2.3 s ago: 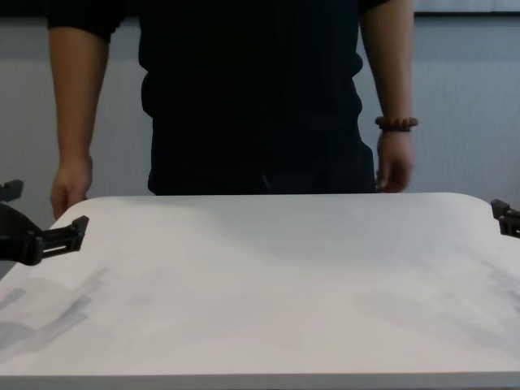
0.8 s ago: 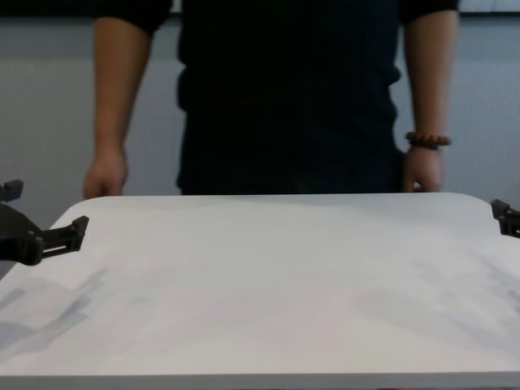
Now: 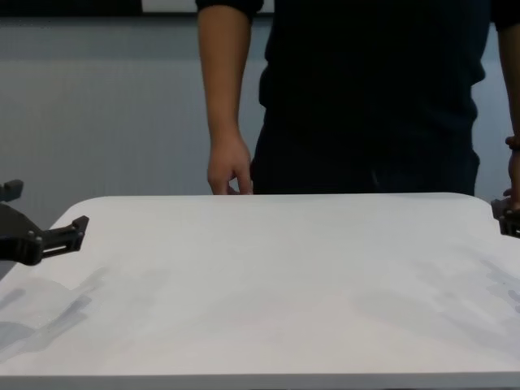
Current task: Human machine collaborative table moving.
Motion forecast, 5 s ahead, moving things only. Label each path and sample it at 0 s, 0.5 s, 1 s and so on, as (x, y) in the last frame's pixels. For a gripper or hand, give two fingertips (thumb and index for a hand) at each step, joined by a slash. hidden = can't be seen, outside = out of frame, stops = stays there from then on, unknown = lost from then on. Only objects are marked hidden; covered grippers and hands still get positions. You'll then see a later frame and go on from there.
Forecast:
left gripper: (20, 184)/(85, 219) (17, 186)/(81, 226) (13, 188)/(76, 232) (0, 213)/(33, 258) outside outside outside outside (44, 350)/(37, 388) (70, 362)/(61, 388) (84, 356)/(74, 388)
right gripper: (518, 170)/(494, 203) (518, 172)/(485, 207) (518, 175)/(477, 211) (518, 216)/(471, 259) (518, 298)/(485, 351) outside outside outside (509, 322)/(500, 388) (498, 308)/(489, 387) (491, 300)/(482, 385)
hand on the left: (246, 193)/(223, 203) (199, 198)/(178, 208) (153, 203)/(132, 214) (86, 206)/(67, 219) (72, 210)/(54, 225) (76, 212)/(55, 226) stops
hand on the right: (508, 205)/(518, 210) (473, 204)/(488, 212) (438, 204)/(456, 214) (428, 201)/(445, 210) (473, 198)/(494, 208) (466, 201)/(492, 209) (460, 203)/(490, 210) stops

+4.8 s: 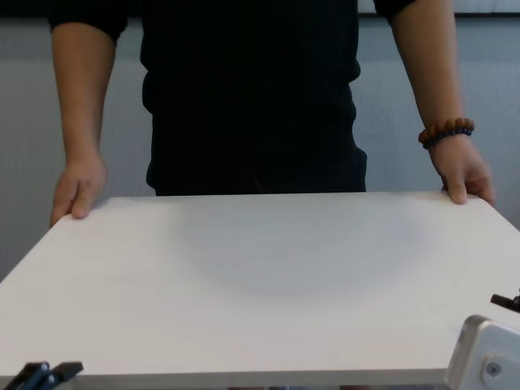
left gripper: (81, 366)/(71, 388) (88, 340)/(79, 388) (91, 318)/(88, 388) (85, 305)/(98, 385) (81, 294)/(106, 382) (82, 295)/(108, 382) stops
right gripper: (492, 299)/(483, 383) (490, 302)/(481, 386) (488, 304)/(478, 388) (484, 305)/(474, 388) (478, 305)/(467, 388) (460, 300)/(451, 385) (448, 298)/(440, 382) (446, 299)/(439, 383) (444, 300)/(437, 384) (441, 296)/(434, 381) (440, 293)/(433, 379)
hand on the left: (80, 214)/(54, 228) (80, 214)/(54, 228) (81, 214)/(56, 227) (85, 212)/(61, 225) stops

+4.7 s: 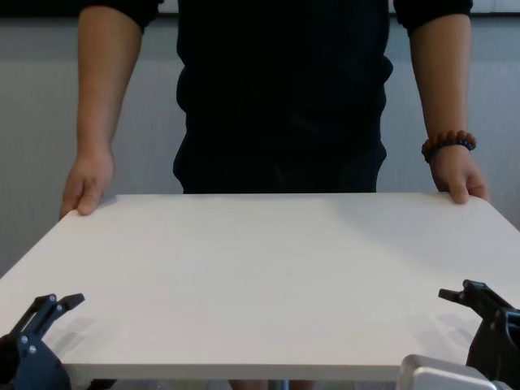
left gripper: (83, 297)/(110, 381) (83, 297)/(110, 381) (84, 299)/(110, 380) (87, 302)/(109, 376) (92, 312)/(105, 364) (94, 319)/(103, 355) (96, 324)/(102, 349) (96, 324)/(102, 349) (95, 324)/(102, 349) (97, 317)/(104, 342) (103, 305)/(109, 331)
right gripper: (440, 293)/(432, 379) (440, 293)/(433, 379) (440, 294)/(433, 378) (440, 297)/(433, 375) (437, 307)/(433, 362) (436, 311)/(433, 354) (435, 314)/(433, 349) (435, 314)/(433, 349) (434, 314)/(432, 349) (431, 306)/(429, 339) (427, 292)/(424, 324)
hand on the left: (84, 211)/(63, 222) (84, 211)/(63, 222) (84, 211)/(63, 222) (84, 211)/(63, 222) (84, 211)/(63, 222) (84, 212)/(62, 222) (78, 213)/(55, 225) (64, 226)/(43, 237) (55, 243)/(30, 254) (52, 245)/(26, 255) (53, 239)/(27, 249)
hand on the right: (461, 200)/(484, 204) (461, 200)/(484, 204) (461, 200)/(484, 203) (461, 200)/(484, 203) (461, 200)/(486, 204) (462, 201)/(490, 206) (474, 206)/(505, 217) (498, 232)/(518, 236) (507, 239)/(518, 243) (511, 236)/(518, 241) (515, 229)/(518, 234)

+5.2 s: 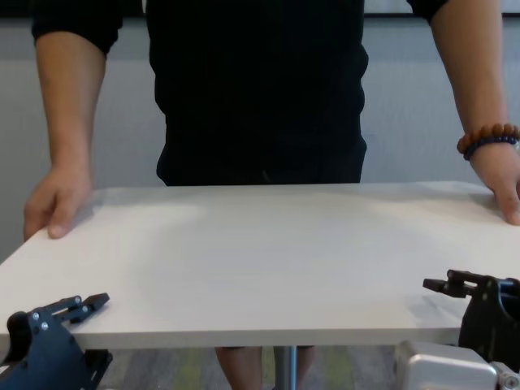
white pedestal table: (271, 266) (275, 253) (280, 240) (285, 228) (290, 227) (285, 227) (280, 226) (274, 225) (270, 226) stops
left gripper: (108, 297)/(115, 323) (116, 284)/(123, 309) (128, 268)/(135, 293) (141, 250)/(148, 275) (152, 248)/(157, 272) stops
right gripper: (424, 284)/(422, 314) (423, 278)/(421, 306) (420, 267)/(418, 293) (415, 253)/(414, 277) (414, 253)/(413, 275) (409, 250)/(408, 273) (405, 245)/(405, 268) (402, 241)/(402, 264) (399, 238)/(399, 260) stops
hand on the left: (56, 234)/(30, 245) (62, 218)/(36, 228) (72, 205)/(45, 215) (83, 194)/(56, 204) (92, 193)/(64, 204) (87, 195)/(58, 205) (82, 196)/(52, 207) (76, 196)/(45, 206) (71, 200)/(39, 210) (68, 203)/(36, 213) (67, 204)/(35, 214)
hand on the right: (516, 221)/(518, 227) (518, 204)/(518, 211) (518, 192)/(518, 200) (518, 184)/(518, 193) (518, 183)/(518, 193) (516, 184)/(518, 193) (510, 183)/(517, 189) (496, 181)/(501, 187) (486, 180)/(490, 185) (479, 182)/(483, 186) (476, 182)/(480, 186)

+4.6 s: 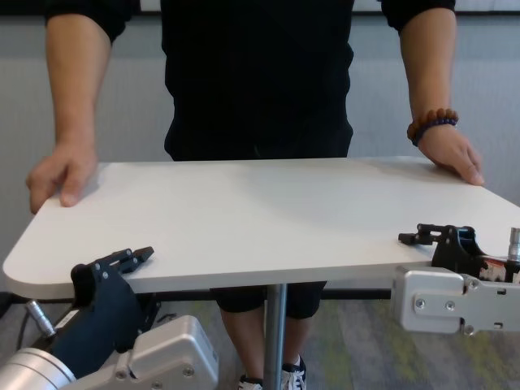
right gripper: (399, 237)/(399, 259) (399, 236)/(399, 258) (398, 235)/(398, 257) (398, 234)/(398, 256) (400, 233)/(400, 255) (399, 234)/(399, 256) (403, 235)/(402, 257) (408, 237)/(407, 259) (414, 241)/(413, 262) (410, 240)/(409, 262) (408, 240)/(408, 262)
hand on the right: (478, 182)/(482, 186) (475, 181)/(480, 185) (473, 181)/(477, 185) (471, 180)/(475, 184) (469, 179)/(473, 183) (468, 180)/(472, 184) (470, 182)/(474, 185) (473, 183)/(477, 187) (475, 186)/(479, 189) (470, 187)/(475, 190) (468, 188)/(472, 191)

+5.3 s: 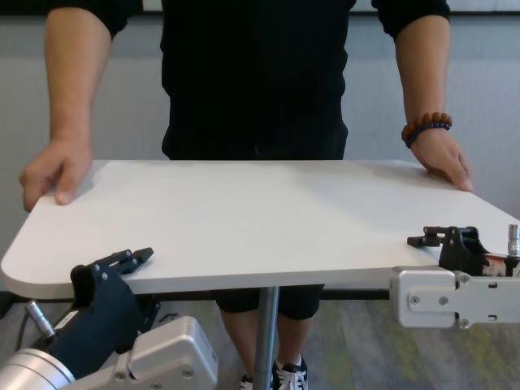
white pedestal table: (262, 228) (267, 228) (279, 228) (288, 229) (292, 229) stops
left gripper: (151, 251)/(156, 275) (158, 249)/(162, 274) (165, 256)/(169, 279) (169, 261)/(173, 284) (171, 260)/(176, 282) (171, 258)/(176, 280) stops
right gripper: (408, 241)/(407, 263) (413, 242)/(412, 264) (417, 250)/(416, 272) (416, 252)/(415, 274) (411, 252)/(410, 274) stops
hand on the left: (63, 201)/(29, 211) (70, 199)/(37, 209) (87, 197)/(56, 206) (98, 202)/(70, 209) (104, 204)/(77, 212) (105, 203)/(78, 211) (103, 203)/(76, 211) (105, 202)/(78, 210) stops
hand on the right: (467, 188)/(471, 192) (474, 189)/(478, 193) (489, 190)/(494, 193) (499, 189)/(503, 193) (501, 189)/(505, 193) (498, 189)/(503, 193) (494, 189)/(500, 193) (495, 190)/(501, 194) stops

